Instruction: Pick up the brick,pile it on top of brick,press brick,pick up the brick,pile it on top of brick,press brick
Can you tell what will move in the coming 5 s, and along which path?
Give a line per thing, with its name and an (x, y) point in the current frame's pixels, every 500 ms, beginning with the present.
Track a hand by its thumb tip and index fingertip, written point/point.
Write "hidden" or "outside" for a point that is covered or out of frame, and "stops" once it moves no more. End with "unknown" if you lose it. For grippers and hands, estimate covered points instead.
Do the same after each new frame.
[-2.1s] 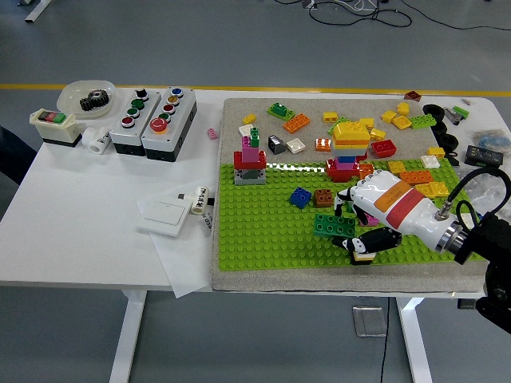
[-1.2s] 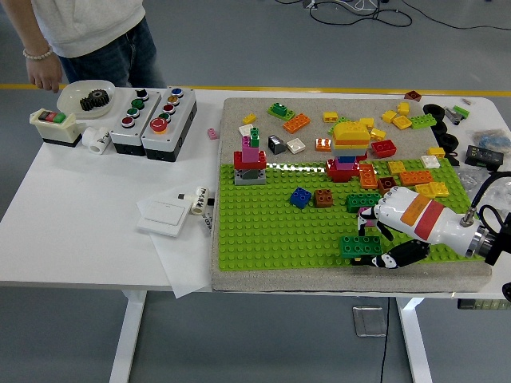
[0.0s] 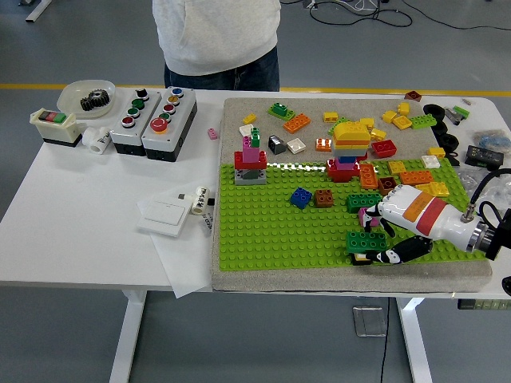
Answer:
white and black robot hand: (359, 256)/(367, 231) (361, 256)/(368, 231) (361, 254)/(368, 230) (360, 254)/(367, 229) (359, 254)/(366, 229) (360, 255)/(366, 230) (360, 255)/(366, 230) (361, 255)/(366, 231) (363, 258)/(362, 230) (371, 263)/(356, 223) (369, 262)/(356, 203)
human hand with bead bracelet on the left: outside outside outside (188, 45)/(185, 53) (215, 69)/(212, 81) (235, 91)/(229, 99) (238, 101)/(229, 97) (238, 101)/(229, 97) (238, 101)/(228, 98) (215, 93)/(207, 93) (197, 91)/(161, 93)
human hand with black watch on the right: outside outside outside (402, 85)/(415, 96) (392, 116)/(409, 131) (386, 136)/(404, 155) stops

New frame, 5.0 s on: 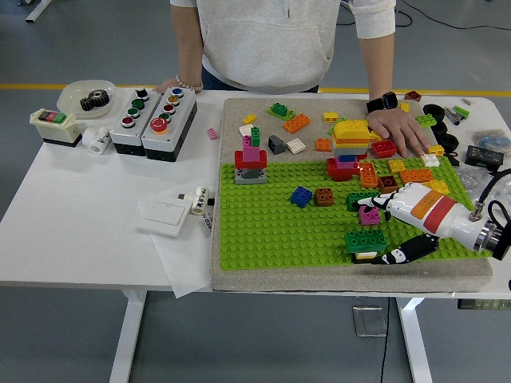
white and black robot hand: (369, 262)/(356, 203) (368, 250)/(356, 193) (363, 251)/(361, 227) (358, 256)/(356, 236) (360, 250)/(356, 231) (360, 253)/(356, 236) (358, 258)/(355, 241) (362, 258)/(359, 241) (363, 260)/(360, 244) (364, 261)/(360, 246) (363, 262)/(359, 248)

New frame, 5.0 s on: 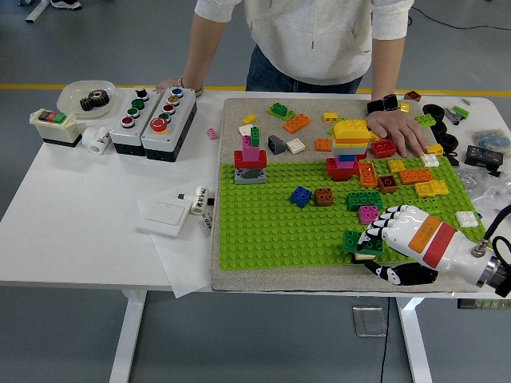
dark green 2x4 brick: (363, 243) (365, 244) (365, 244) (365, 244) (365, 243) (366, 243) (371, 244) stops
small yellow brick: (435, 150) (435, 150) (435, 150) (429, 149) (421, 149) (417, 149) stops
white and black robot hand: (363, 262)/(359, 248) (366, 263)/(361, 247) (364, 261)/(359, 247) (364, 261)/(359, 247) (367, 260)/(361, 246) (367, 258)/(360, 245) (366, 258)/(360, 244) (367, 257)/(359, 244) (367, 257)/(358, 244) (365, 255)/(356, 242) (364, 251)/(354, 239)
human hand with bead bracelet on the left: (199, 94)/(160, 93) (199, 94)/(160, 93) (191, 92)/(162, 93) (239, 101)/(226, 106) (318, 129)/(313, 141) (351, 192)/(333, 214) (367, 224)/(353, 247) (353, 197)/(344, 217) (294, 130)/(285, 143) (202, 80)/(188, 82) (177, 91)/(150, 90)
human hand with black watch on the right: (386, 136)/(404, 156) (386, 136)/(404, 156) (386, 133)/(404, 155) (396, 123)/(403, 150) (412, 115)/(404, 142) (420, 124)/(414, 136) (419, 127)/(413, 142) (418, 128)/(412, 142) (395, 112)/(391, 124) (355, 84)/(353, 90) (338, 78)/(337, 82)

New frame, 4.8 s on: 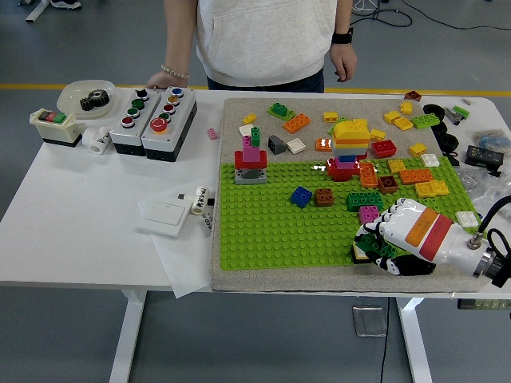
white and black robot hand: (365, 253)/(355, 241) (363, 248)/(353, 236) (361, 246)/(351, 232) (360, 243)/(349, 230) (365, 239)/(353, 224) (367, 244)/(356, 224) (369, 250)/(357, 229) (371, 256)/(362, 236) (373, 259)/(366, 240) stops
human hand with black watch on the right: (341, 77)/(339, 81) (334, 79)/(334, 84) (331, 81)/(331, 86) stops

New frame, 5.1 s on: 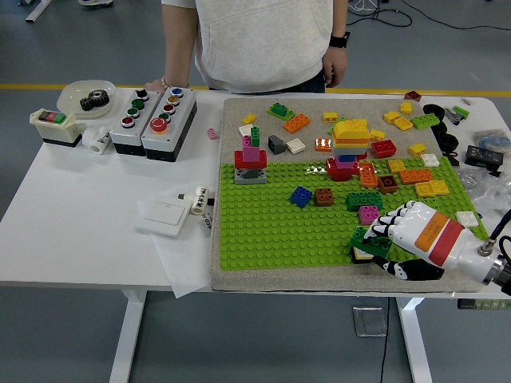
human hand with bead bracelet on the left: (177, 93)/(148, 90) (177, 93)/(148, 90) (177, 93)/(148, 90) (177, 93)/(148, 90) (177, 93)/(148, 90) (177, 93)/(148, 90) (176, 76)/(183, 82) outside (78, 33)/(85, 40) outside outside
human hand with black watch on the right: (328, 82)/(328, 86) (328, 82)/(328, 86) (328, 82)/(328, 86) (328, 82)/(328, 86) (328, 82)/(328, 86) (328, 80)/(329, 85) (329, 90)/(336, 94) (258, 84)/(264, 82) (180, 77)/(187, 78) (109, 82)/(117, 87) (75, 73)/(84, 76)

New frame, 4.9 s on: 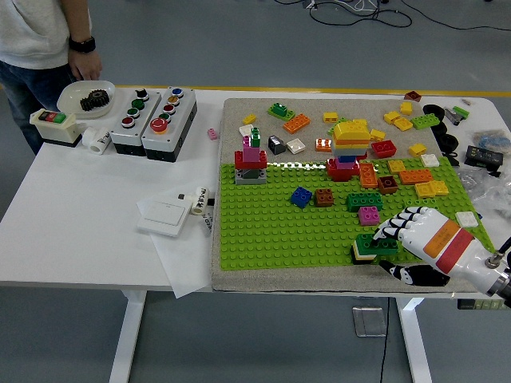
white and black robot hand: (379, 263)/(371, 246) (380, 263)/(372, 245) (380, 259)/(374, 241) (384, 254)/(380, 236) (390, 256)/(385, 240) (389, 259)/(383, 243) (389, 254)/(384, 237) (393, 236)/(389, 218) (394, 193)/(394, 158) (400, 183)/(404, 136) (423, 184)/(427, 138)
human hand with black watch on the right: (77, 78)/(86, 81) (65, 53)/(73, 55) (59, 41)/(65, 43) (62, 46)/(67, 50) (65, 49)/(70, 53) (65, 49)/(70, 53) (65, 48)/(70, 53) (65, 48)/(70, 52) (67, 47)/(72, 51) (70, 39)/(75, 43) (83, 26)/(86, 31)

